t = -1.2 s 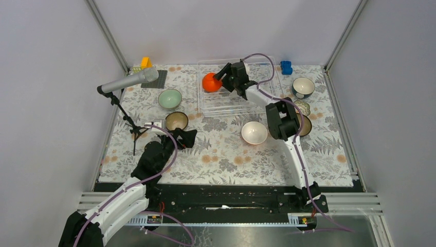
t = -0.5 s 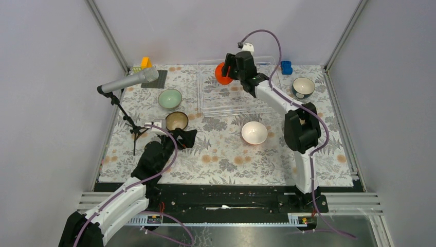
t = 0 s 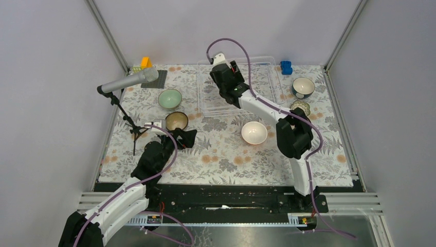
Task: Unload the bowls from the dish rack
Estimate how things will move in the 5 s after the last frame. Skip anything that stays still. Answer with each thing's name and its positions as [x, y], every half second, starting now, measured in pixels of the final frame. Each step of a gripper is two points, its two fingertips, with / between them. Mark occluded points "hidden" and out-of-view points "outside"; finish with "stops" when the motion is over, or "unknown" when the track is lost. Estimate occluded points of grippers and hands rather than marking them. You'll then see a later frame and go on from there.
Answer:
orange bowl: hidden hidden [232, 91] [234, 92] [236, 88] [248, 85] hidden hidden [255, 132] stops
robot's left gripper: [181, 129]/[196, 129] [180, 129]/[195, 129] [180, 129]/[195, 129] [180, 129]/[195, 129] [180, 129]/[195, 129] [180, 129]/[195, 129] [182, 130]/[197, 131] [192, 135]/[206, 137] [193, 133]/[207, 136] [178, 129]/[194, 129] [174, 127]/[190, 121]
robot's right gripper: [226, 80]/[238, 74] [227, 94]/[237, 84] [223, 101]/[233, 90] [226, 101]/[229, 97] [226, 96]/[227, 95] [233, 86]/[234, 86] [249, 110]/[250, 110] [245, 128]/[246, 128] [241, 135]/[251, 131] [251, 120]/[267, 118] [263, 106]/[279, 111]

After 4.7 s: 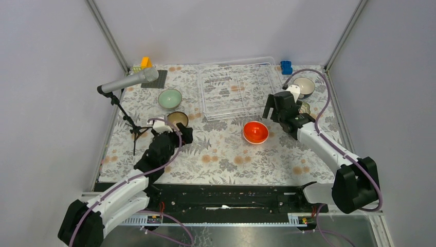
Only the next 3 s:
robot's left gripper: [174, 131]/[191, 128] [169, 126]/[185, 120] [162, 125]/[177, 116] [163, 125]/[181, 121] [155, 126]/[174, 122] [145, 128]/[163, 123] [151, 117]/[169, 115]
robot's right gripper: [267, 112]/[285, 116] [255, 103]/[270, 109] [236, 93]/[250, 98] [261, 108]/[278, 111] [279, 115]/[299, 117] [284, 120]/[303, 122] [288, 118]/[306, 121]

